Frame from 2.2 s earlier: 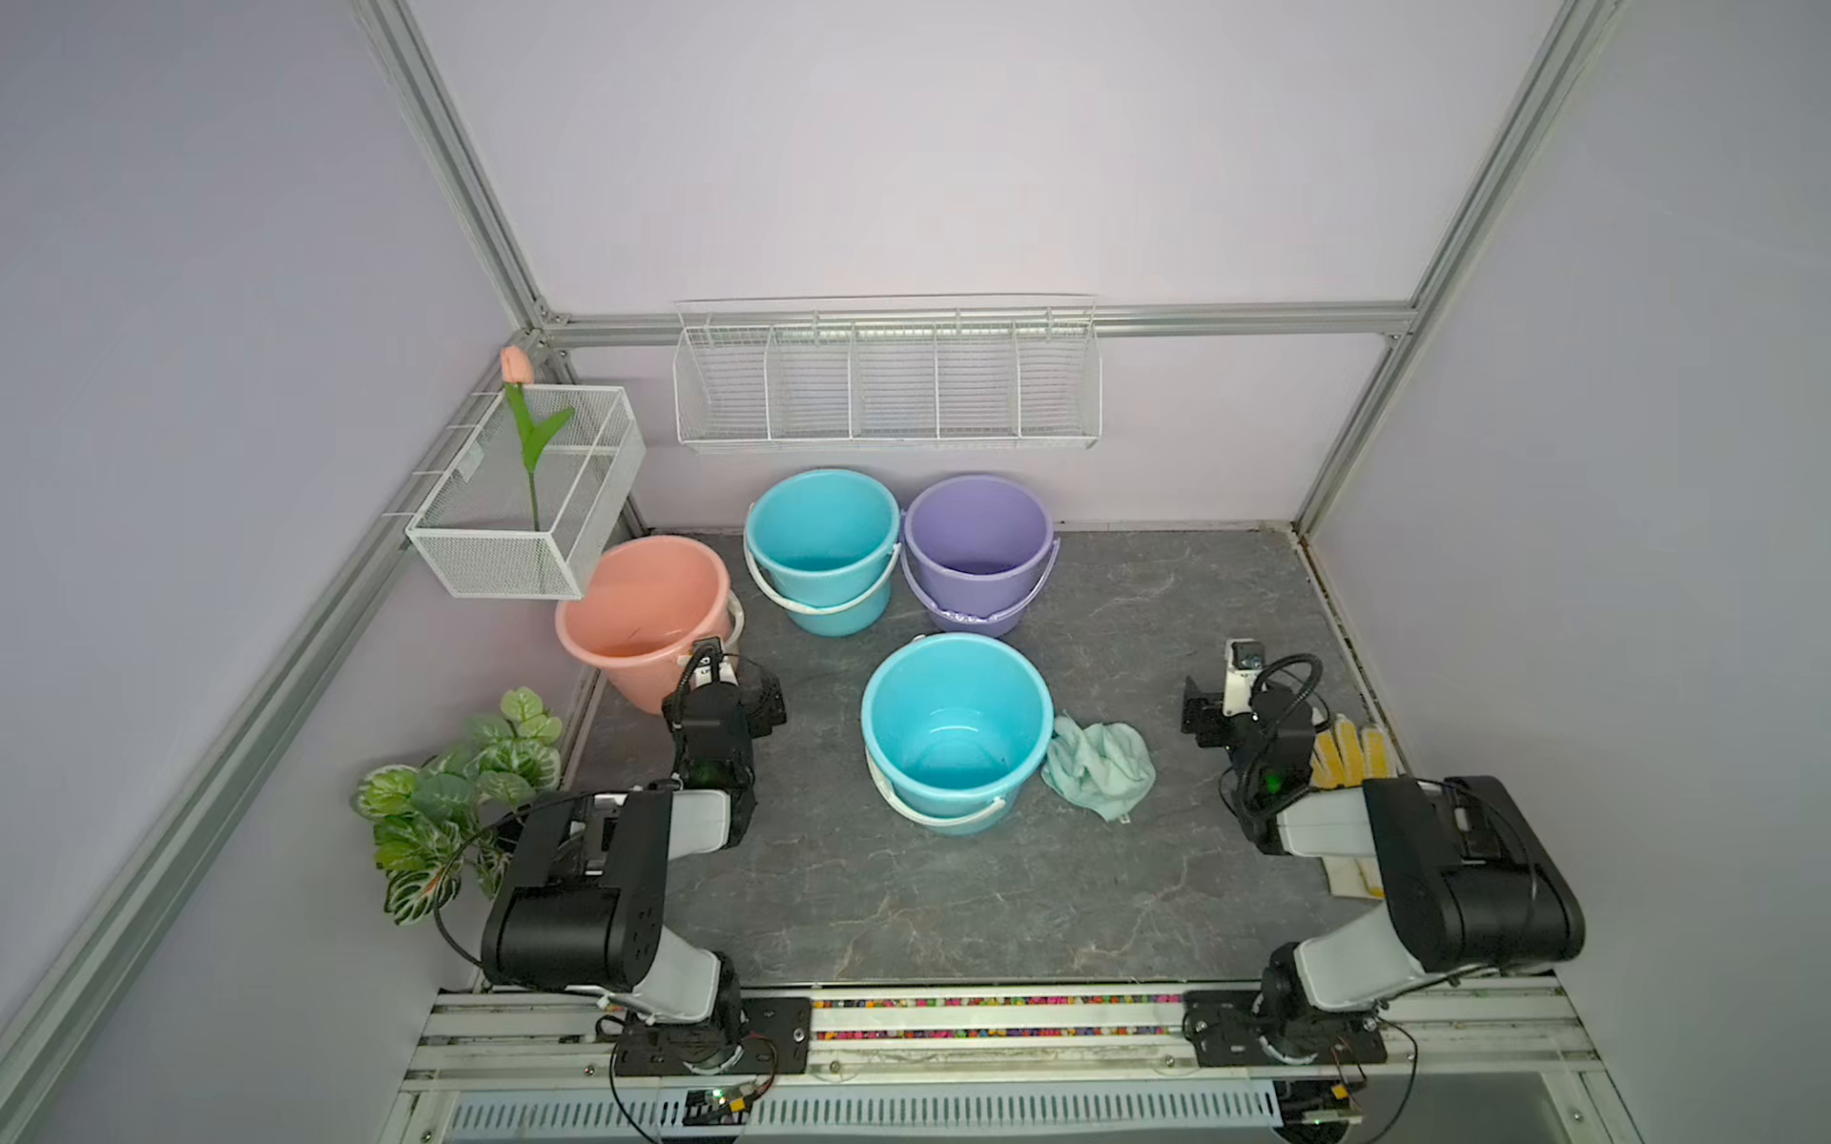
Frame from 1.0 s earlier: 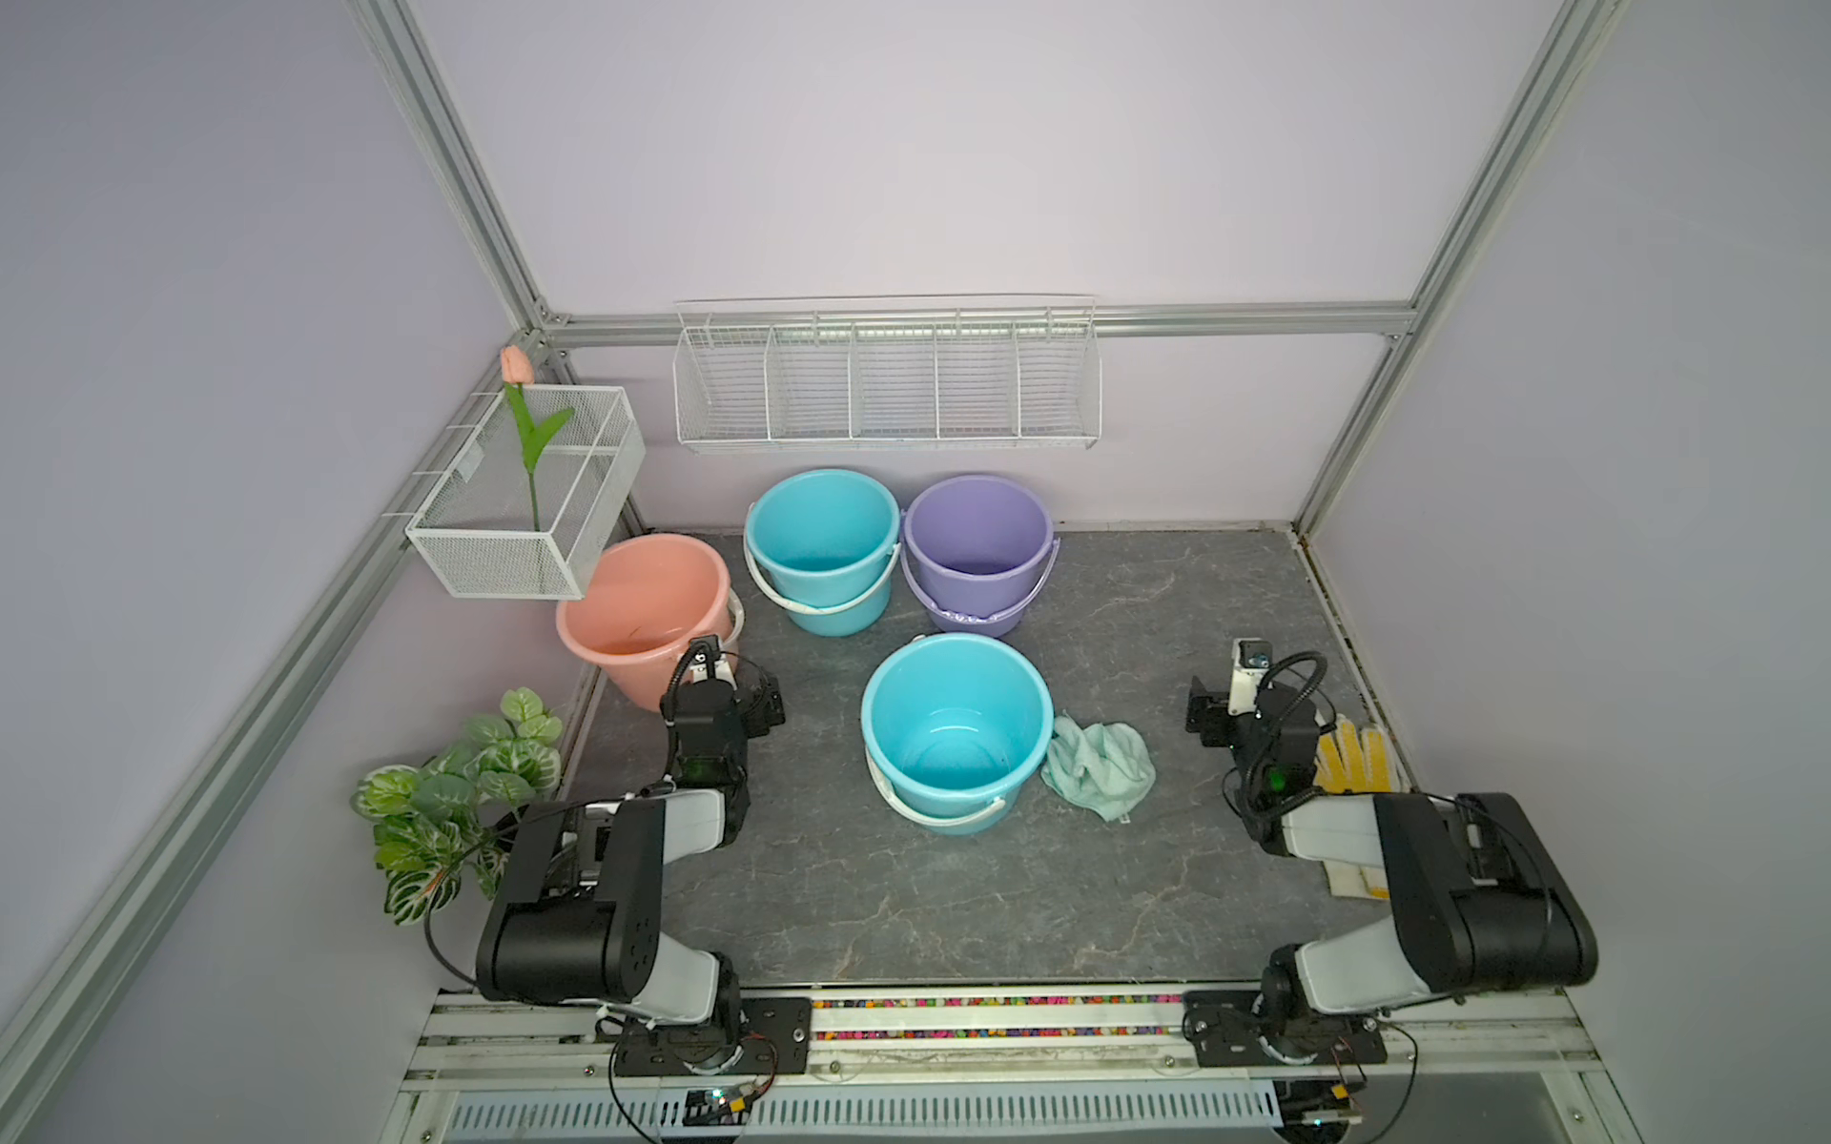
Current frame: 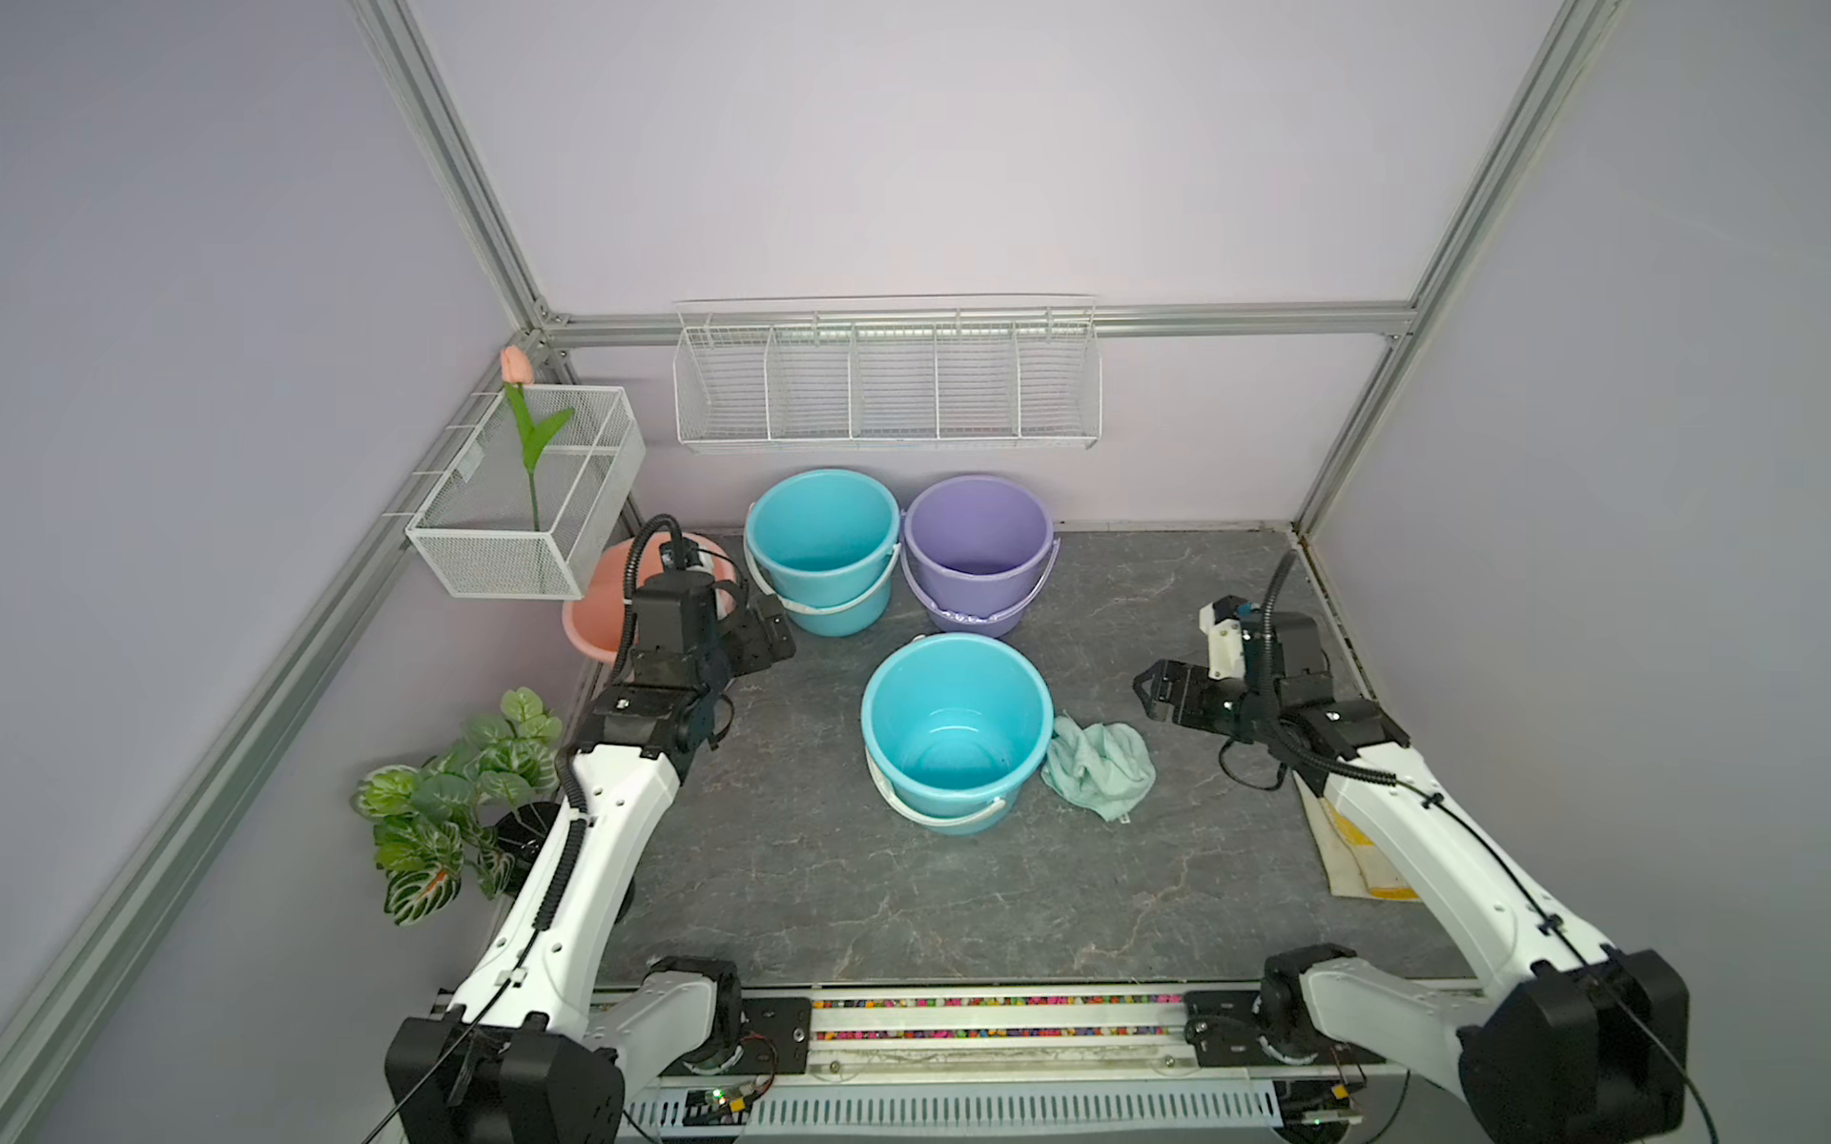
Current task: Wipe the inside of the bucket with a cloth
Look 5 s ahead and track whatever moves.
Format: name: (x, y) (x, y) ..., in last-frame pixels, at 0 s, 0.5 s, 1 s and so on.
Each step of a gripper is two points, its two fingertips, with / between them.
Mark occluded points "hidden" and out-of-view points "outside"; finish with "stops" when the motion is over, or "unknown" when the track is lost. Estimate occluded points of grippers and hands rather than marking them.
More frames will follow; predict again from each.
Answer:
pale green cloth: (1099, 766) (1099, 766) (1099, 766) (1067, 718) (1028, 657) (983, 658) (941, 736) (938, 752) (944, 752) (942, 754) (951, 770)
robot's left gripper: (704, 631)/(780, 609) (722, 657)/(797, 638) (719, 659)/(794, 640) (736, 659)/(806, 642) (749, 653)/(815, 637) (748, 655)/(815, 638) (746, 654)/(812, 638) (793, 677)/(848, 661) (847, 719)/(884, 710) (872, 720)/(880, 718) (881, 709)/(890, 709)
robot's right gripper: (1135, 683)/(1193, 695) (1064, 747)/(1123, 736) (1085, 752)/(1117, 746) (1116, 713)/(1122, 712) (1124, 628)/(1129, 627) (991, 630)/(999, 626) (945, 723)/(955, 718) (922, 761)/(965, 739) (938, 722)/(987, 703) (932, 731)/(979, 713) (936, 750)/(980, 724)

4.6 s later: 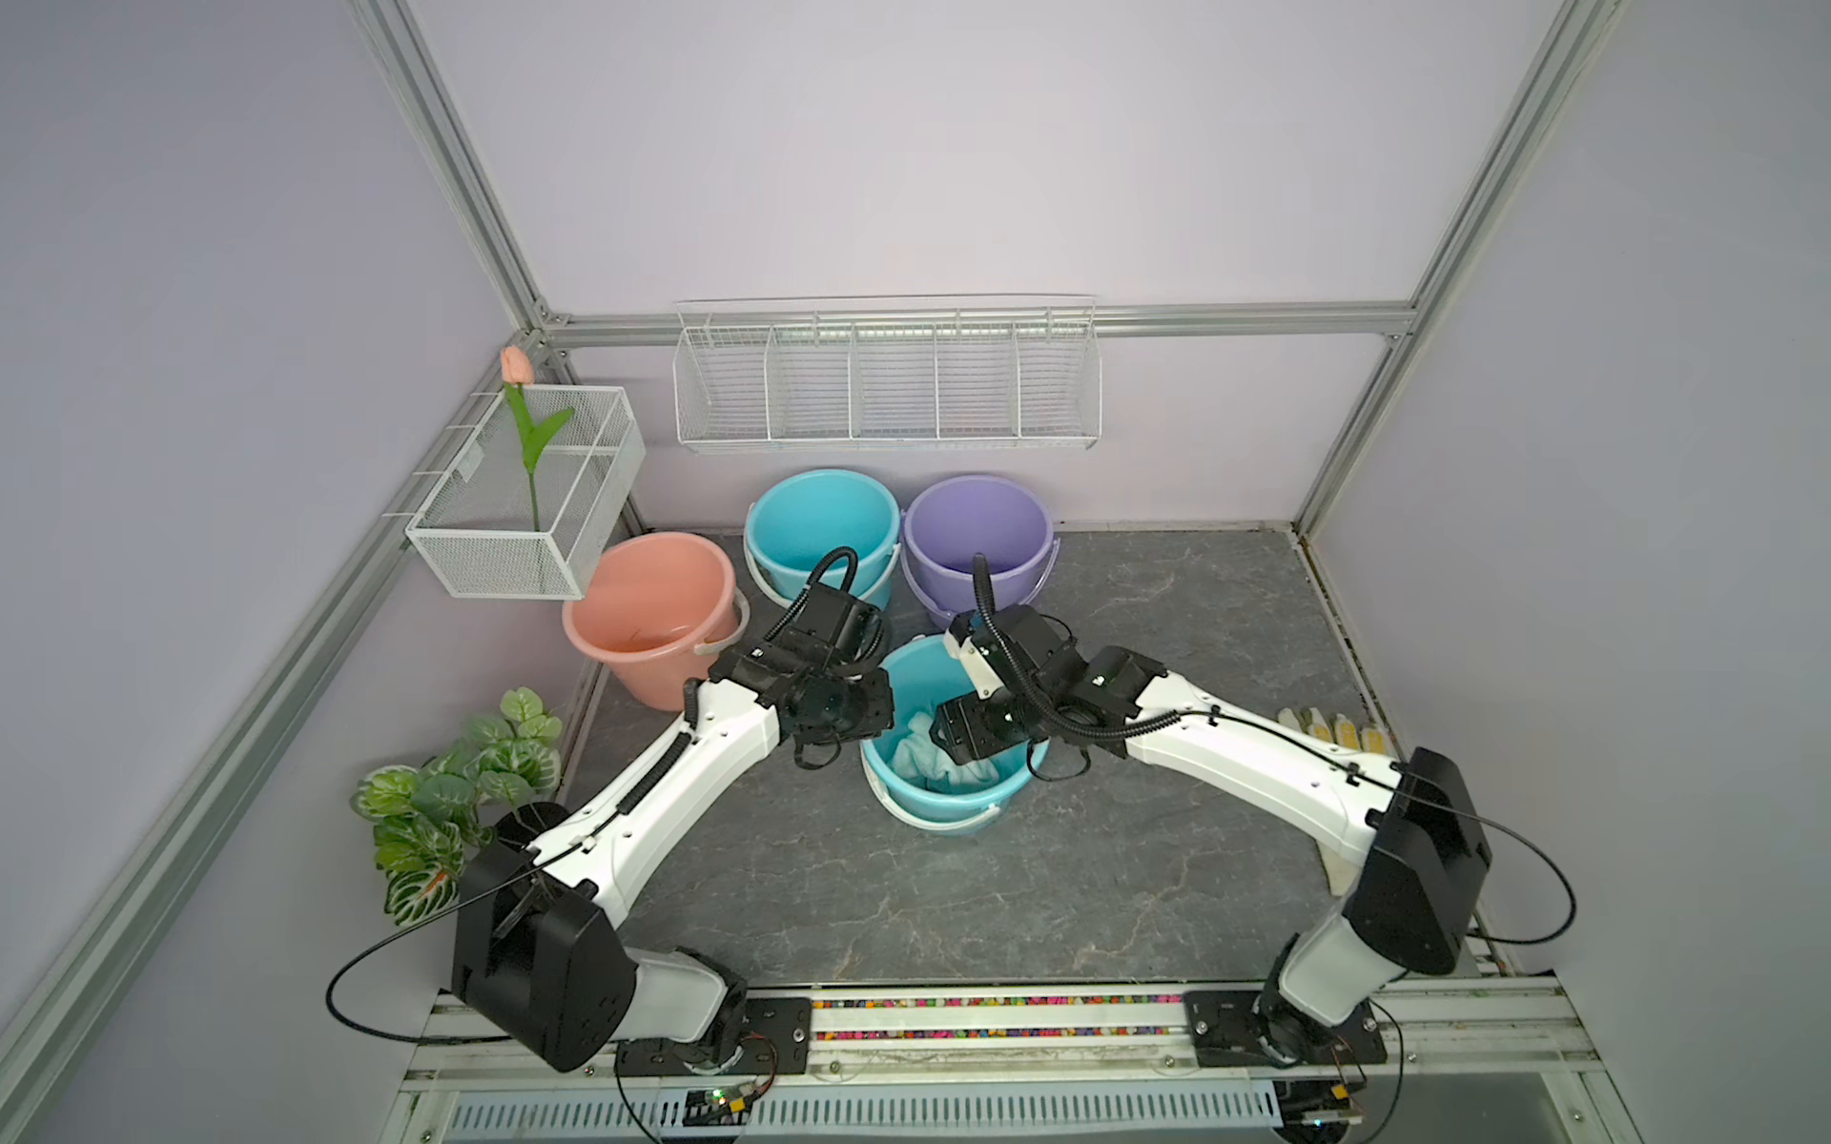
turquoise bucket with white handle: (956, 732) (962, 736) (966, 740) (970, 743) (976, 746) (983, 764) (989, 777) stops
pale green cloth: (941, 755) (953, 773) (960, 784) (958, 773) (953, 749) (962, 784) (967, 811) (957, 798) (962, 769) (975, 774) (974, 794)
robot's left gripper: (874, 720)/(882, 718) (883, 709)/(892, 709) (885, 710)/(894, 710) (887, 717)/(896, 717) (890, 722)/(899, 722) (894, 738)/(902, 738) (909, 744)/(917, 744) (910, 729)/(919, 730) (906, 730)/(915, 731) (909, 741)/(917, 742) (920, 747)/(928, 748)
robot's right gripper: (932, 735)/(980, 716) (935, 755)/(978, 724) (911, 763)/(951, 731) (927, 753)/(931, 751) (917, 715)/(919, 711) (965, 735)/(965, 730) (963, 820)/(962, 815) (921, 790)/(922, 785) (947, 728)/(949, 724) (988, 759)/(988, 754) (985, 827)/(983, 822)

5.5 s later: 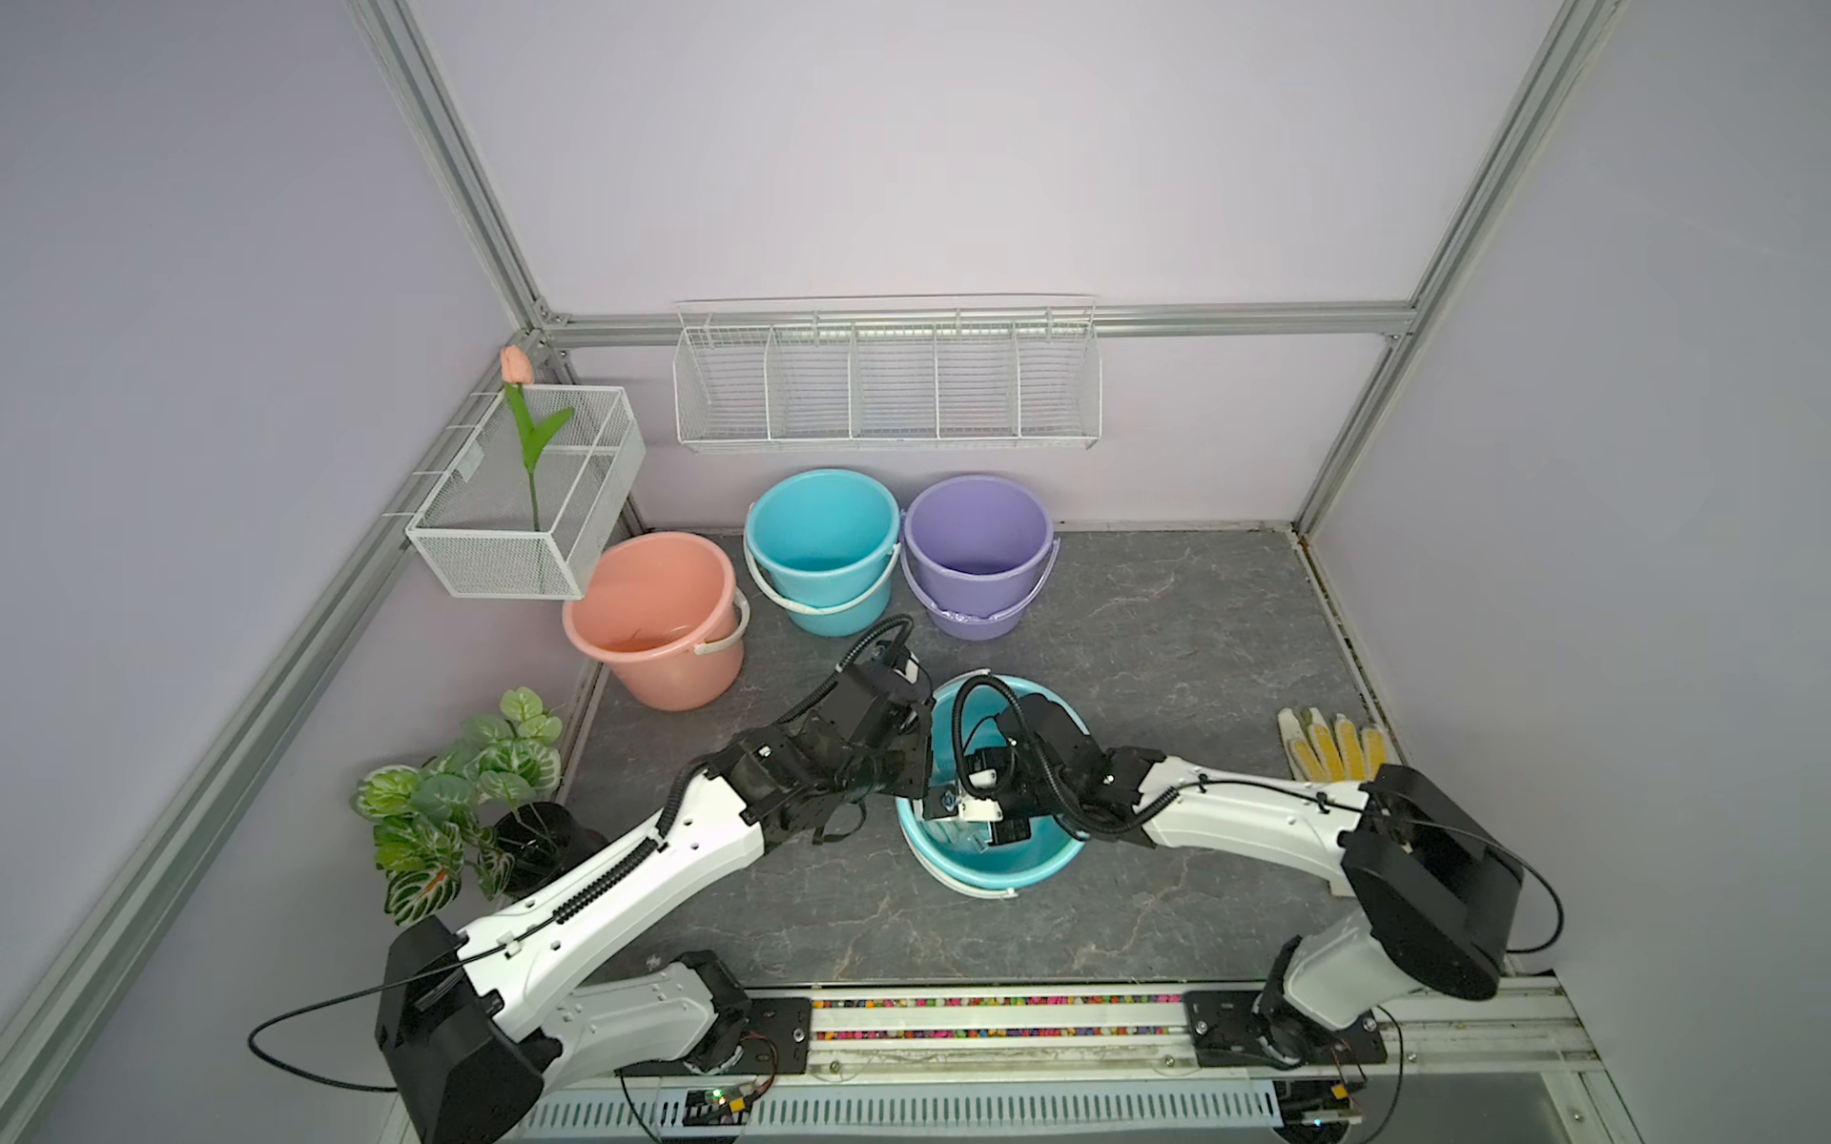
pale green cloth: (964, 809) (968, 782) (986, 784) (997, 816) (985, 827) (973, 806) (975, 779) (992, 755) (990, 728) (975, 720) (965, 720)
robot's right gripper: (939, 807)/(938, 802) (950, 750)/(950, 745) (996, 758)/(995, 754) (1014, 813)/(1011, 808) (966, 839)/(964, 834) (932, 795)/(931, 790) (949, 748)/(949, 743) (994, 747)/(993, 743) (995, 724)/(995, 719) (957, 711)/(956, 707) (939, 714)/(939, 710)

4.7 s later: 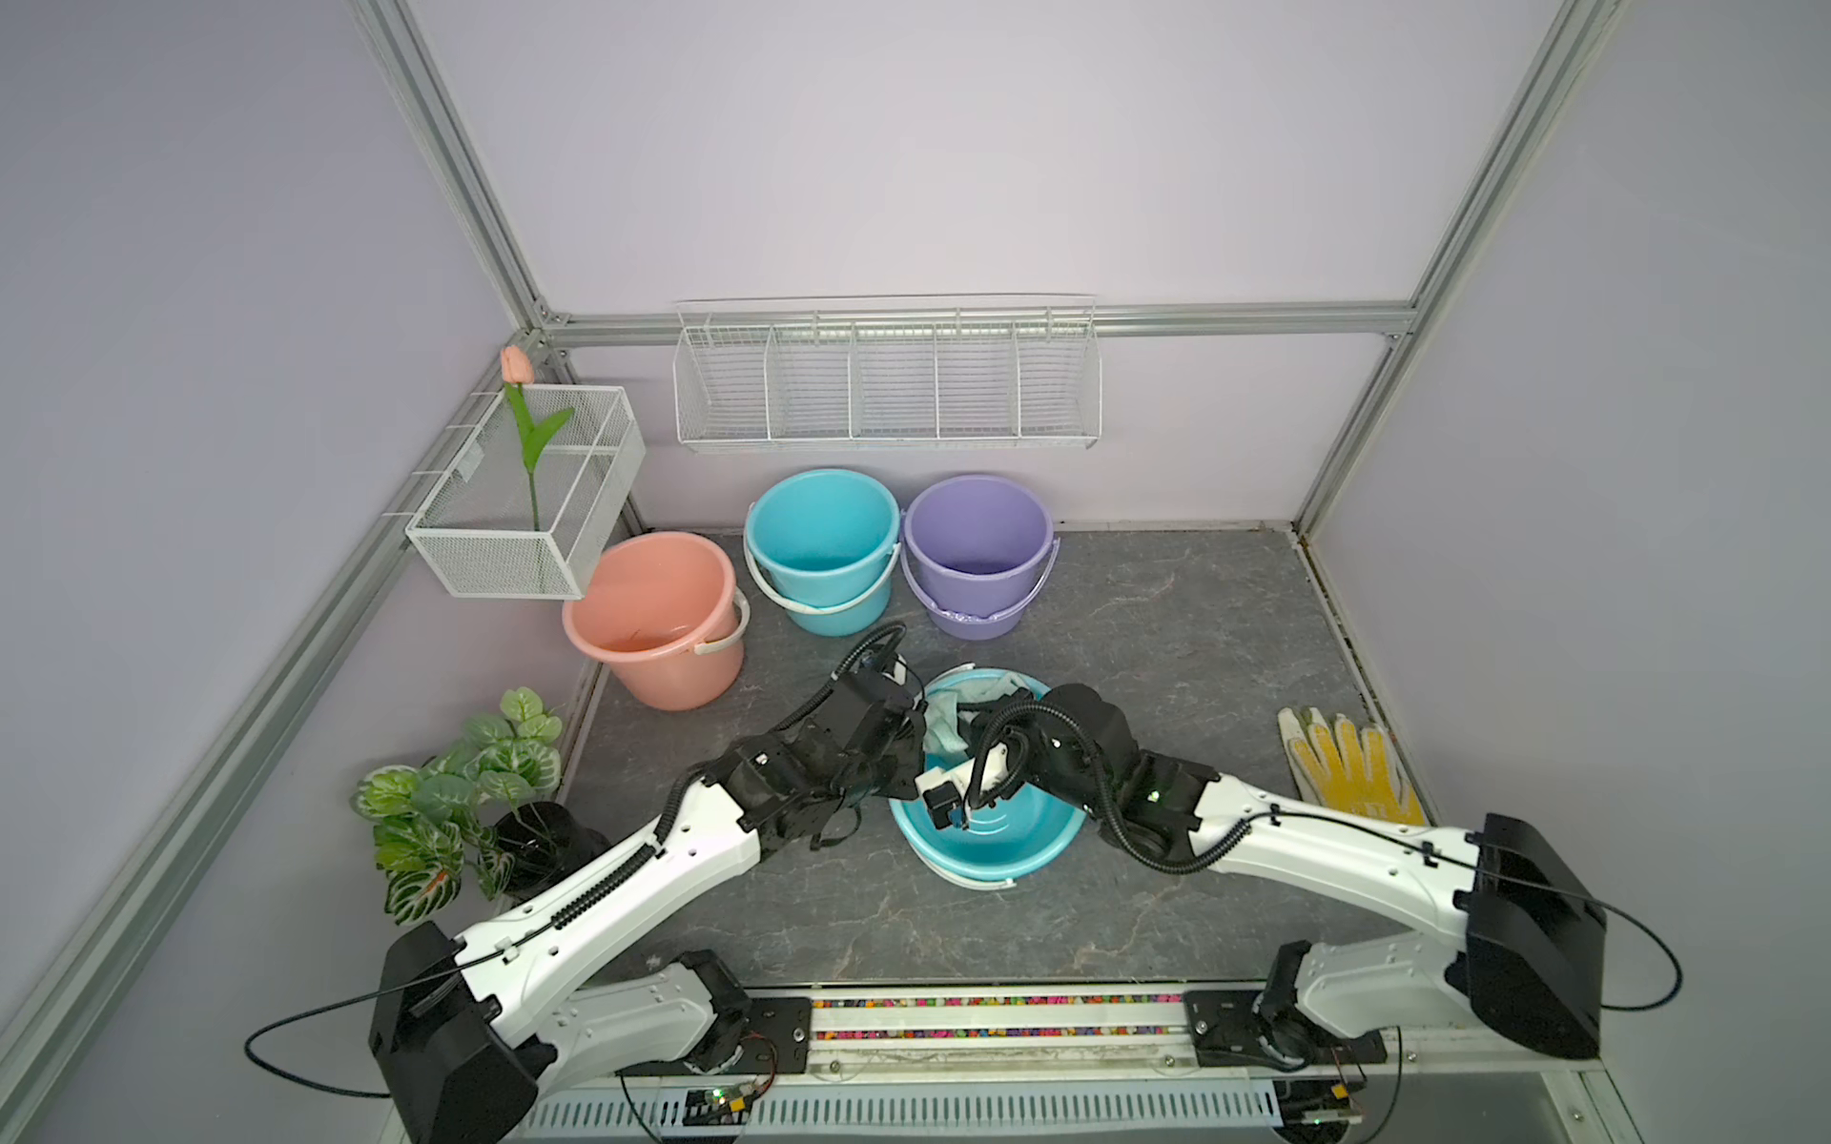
pale green cloth: (967, 718) (964, 721) (976, 718) (977, 735) (978, 752) (983, 757) (988, 762) (986, 763) (992, 758) (1016, 751) (1027, 761)
robot's right gripper: (947, 713)/(946, 709) (955, 711)/(954, 707) (968, 698)/(967, 695) (958, 725)/(956, 722) (962, 726)/(960, 722) (1007, 714)/(1005, 711) (1015, 726)/(1012, 723) (992, 742)/(990, 738) (987, 749)/(985, 745) (1019, 736)/(1017, 731) (1059, 736)/(1061, 730)

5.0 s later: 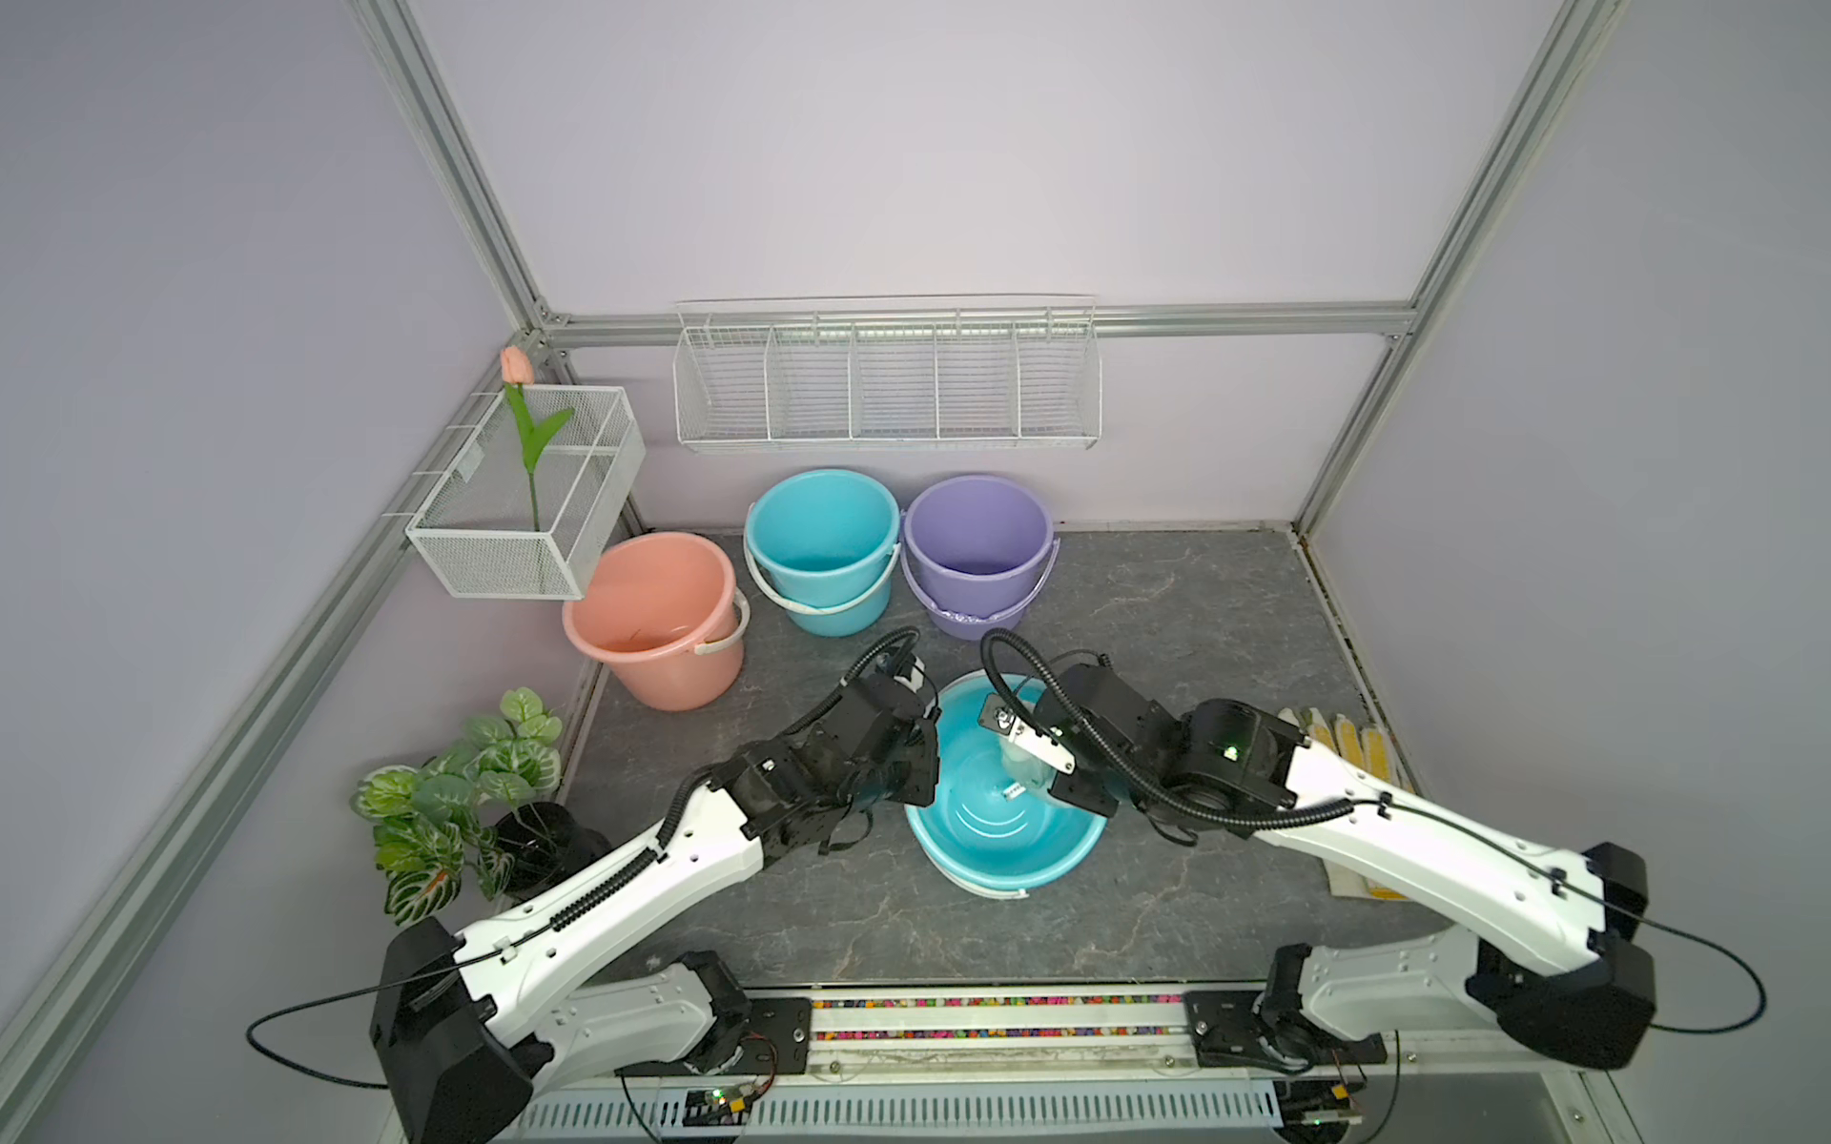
pale green cloth: (1027, 761) (1029, 801) (1005, 817) (995, 814) (1033, 786) (1028, 813) (999, 819) (990, 821) (989, 820) (982, 813) (974, 800)
robot's right gripper: (1059, 736)/(1061, 730) (1042, 772)/(1045, 767) (1019, 787)/(1022, 783) (999, 791)/(1002, 787) (1032, 763)/(1036, 760) (1017, 799)/(1021, 797) (970, 818)/(974, 817) (972, 809)/(976, 808) (978, 804)/(982, 803) (951, 785)/(954, 786) (939, 759)/(942, 761)

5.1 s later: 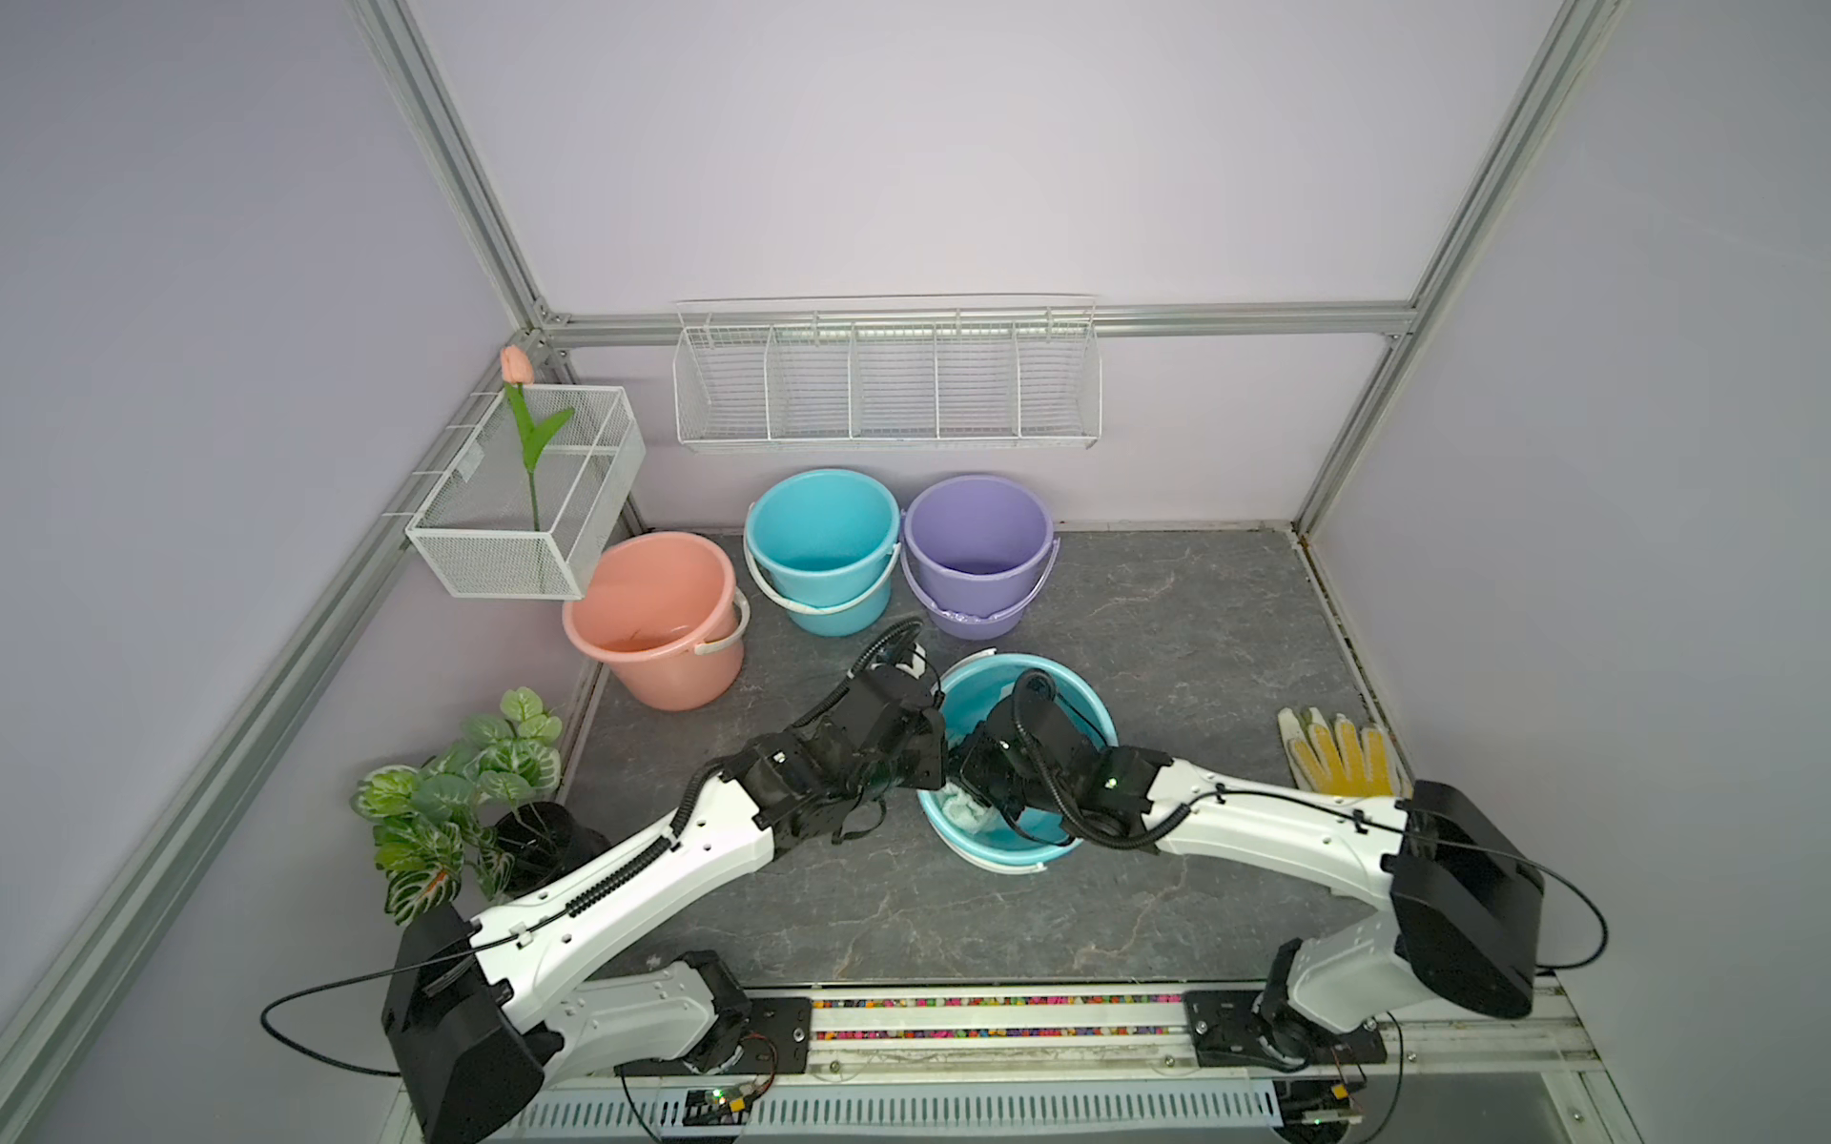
pale green cloth: (973, 798) (978, 789) (983, 794) (992, 759) (997, 731) (992, 746) (987, 759) (993, 775) (1020, 810) (1021, 804) (1000, 774)
robot's right gripper: (940, 758)/(942, 761) (941, 769)/(944, 772) (955, 766)/(958, 767) (976, 744)/(980, 740) (994, 730)/(992, 726) (969, 723)/(965, 721) (960, 747)/(957, 744) (975, 743)/(972, 740) (1035, 775)/(1032, 771) (1030, 787)/(1028, 783) (1023, 762)/(1022, 756)

